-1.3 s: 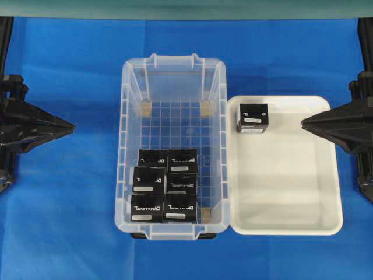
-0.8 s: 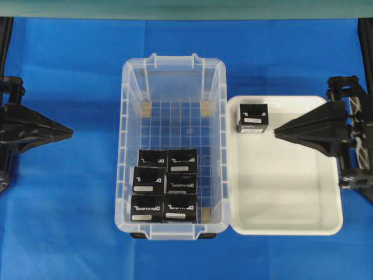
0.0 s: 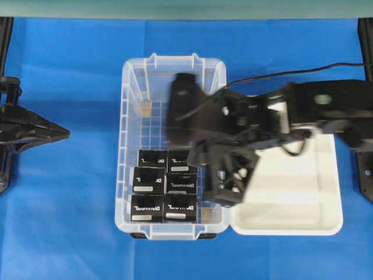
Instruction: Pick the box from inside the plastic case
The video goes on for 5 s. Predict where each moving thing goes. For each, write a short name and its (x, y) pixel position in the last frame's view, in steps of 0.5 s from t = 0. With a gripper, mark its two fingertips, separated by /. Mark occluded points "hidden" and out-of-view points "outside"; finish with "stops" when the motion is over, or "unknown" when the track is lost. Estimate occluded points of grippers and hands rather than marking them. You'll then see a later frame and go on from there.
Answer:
black Dynamixel box: (149, 180) (149, 180) (149, 180) (149, 180) (150, 178) (150, 176) (152, 167) (161, 136) (178, 105) (259, 89) (286, 110)
robot's left gripper: (55, 124)/(55, 124) (44, 121)/(44, 121) (37, 118)/(37, 118) (37, 118)/(37, 118) (37, 118)/(37, 118) (37, 117)/(37, 117) (37, 117)/(37, 117) (36, 118)/(36, 118) (30, 118)/(30, 118) (31, 116)/(31, 116) (30, 114)/(30, 114)
robot's right gripper: (189, 166)/(189, 164) (165, 176)/(165, 152) (149, 189)/(149, 147) (145, 197)/(145, 156) (146, 199)/(146, 159) (147, 197)/(146, 158) (146, 190)/(145, 162) (145, 165)/(146, 141) (172, 116)/(176, 88) (265, 98)/(268, 69) (288, 128)/(286, 103)

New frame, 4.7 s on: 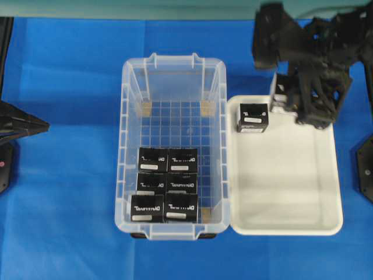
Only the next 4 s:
black Dynamixel box: (287, 96) (285, 120) (284, 118) stops
robot's left gripper: (29, 114)/(29, 114) (30, 114)/(30, 114) (28, 113)/(28, 113) (27, 111)/(27, 111) (27, 111)/(27, 111) (27, 112)/(27, 112) (27, 111)/(27, 111) (27, 111)/(27, 111) (28, 104)/(28, 104)
robot's right gripper: (285, 110)/(286, 83) (285, 134)/(282, 110) (283, 133)/(281, 111) (278, 134)/(276, 112) (276, 135)/(275, 107) (271, 131)/(270, 96) (281, 106)/(284, 64) (316, 107)/(324, 60) (326, 144)/(323, 95)

